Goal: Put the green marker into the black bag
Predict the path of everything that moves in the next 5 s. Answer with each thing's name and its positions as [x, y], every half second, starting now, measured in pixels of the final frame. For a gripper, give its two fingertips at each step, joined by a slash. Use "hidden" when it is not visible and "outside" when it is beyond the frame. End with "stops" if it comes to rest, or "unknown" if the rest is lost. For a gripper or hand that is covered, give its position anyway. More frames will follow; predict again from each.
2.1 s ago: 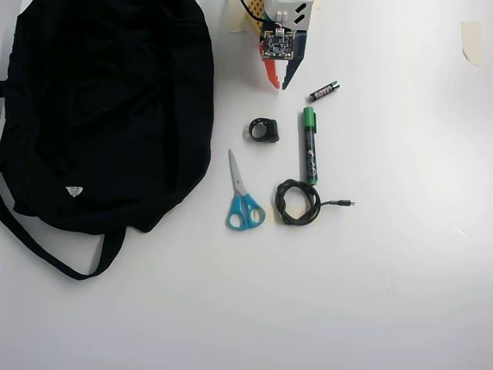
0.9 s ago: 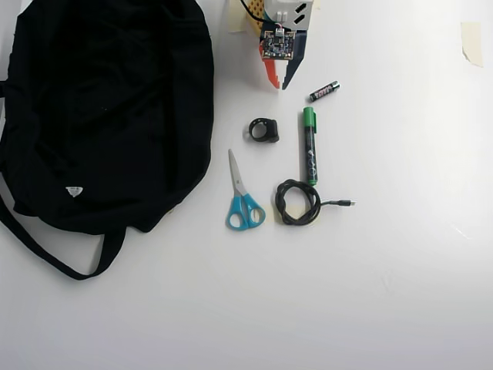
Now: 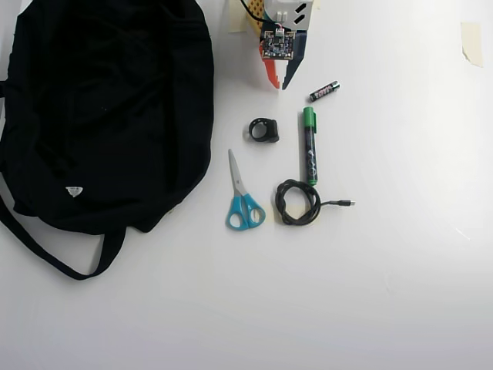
gripper: [290, 89]/[290, 89] [292, 109]/[292, 109] [303, 121]/[303, 121] [313, 150]/[312, 150] [323, 190]/[323, 190] [328, 225]/[328, 225] [309, 223]/[309, 223] [308, 144]/[308, 144] [303, 112]/[303, 112] [307, 100]/[307, 100] [317, 98]/[317, 98]

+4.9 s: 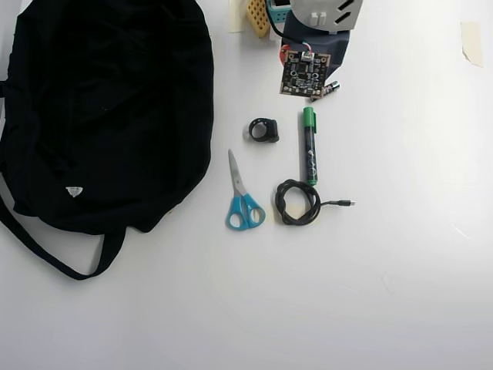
gripper: [314, 99]/[314, 99] [318, 95]/[318, 95] [322, 111]/[322, 111] [347, 108]/[337, 116] [340, 118]/[326, 129] [331, 125]/[317, 137] [334, 140]/[321, 153] [332, 146]/[319, 158] [330, 147]/[319, 157] [330, 147]/[326, 150] [329, 141]/[325, 144]

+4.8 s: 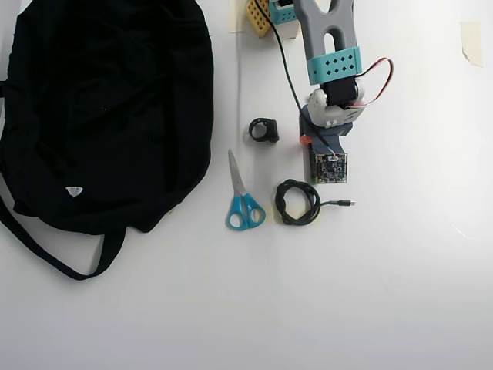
green marker: [313, 145] [318, 141] [317, 122] [292, 102] [227, 91] [162, 85] [128, 83] [121, 81] stops
gripper: [329, 146]/[326, 149] [333, 143]/[330, 146] [332, 118]/[328, 122] [310, 106]/[305, 109] [250, 107]/[245, 108] [184, 99]/[179, 97] [138, 109]/[130, 105] [260, 110]/[246, 112] [312, 69]/[312, 69] [303, 79]/[303, 79] [303, 86]/[303, 86]

